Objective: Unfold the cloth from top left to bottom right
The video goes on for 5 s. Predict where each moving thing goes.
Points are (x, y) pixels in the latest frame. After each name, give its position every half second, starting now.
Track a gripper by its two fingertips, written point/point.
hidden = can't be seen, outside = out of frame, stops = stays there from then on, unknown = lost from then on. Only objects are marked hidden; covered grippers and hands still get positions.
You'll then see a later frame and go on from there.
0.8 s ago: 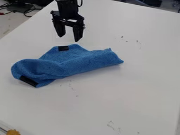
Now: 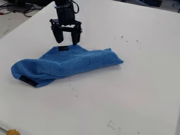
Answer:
blue cloth: (63, 64) (63, 64) (63, 64) (63, 64) (64, 59) (67, 54) (73, 61) (79, 71) (81, 80) (79, 89) (77, 98)
black robot gripper: (59, 43)/(74, 45) (54, 49)/(68, 51) (53, 50)/(65, 52) (56, 50)/(61, 51) (57, 38)/(60, 39) (62, 26)/(65, 26) (69, 39)/(73, 39) (76, 58)/(81, 59) (79, 72)/(88, 72) (77, 78)/(91, 76) (74, 84)/(95, 80)

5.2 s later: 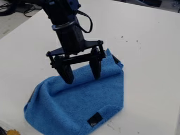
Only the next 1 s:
black robot gripper: (70, 84)/(97, 79) (63, 78)/(89, 78) (62, 70)/(84, 76)

